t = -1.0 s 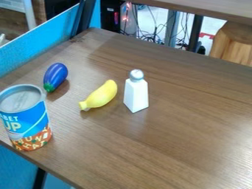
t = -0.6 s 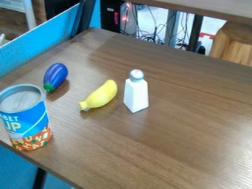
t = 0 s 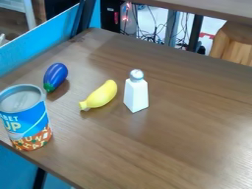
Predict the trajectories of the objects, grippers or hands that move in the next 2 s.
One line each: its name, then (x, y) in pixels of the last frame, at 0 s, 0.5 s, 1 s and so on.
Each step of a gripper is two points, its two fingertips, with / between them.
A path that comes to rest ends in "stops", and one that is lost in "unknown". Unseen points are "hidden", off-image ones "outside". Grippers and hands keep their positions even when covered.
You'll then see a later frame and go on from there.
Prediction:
blue alphabet soup can: (25, 118) (29, 120) (47, 134) (91, 166) (110, 176)
black robot gripper: outside (5, 93)/(1, 82) (25, 112)/(6, 99) (67, 144)/(46, 128) (84, 154)/(60, 138)

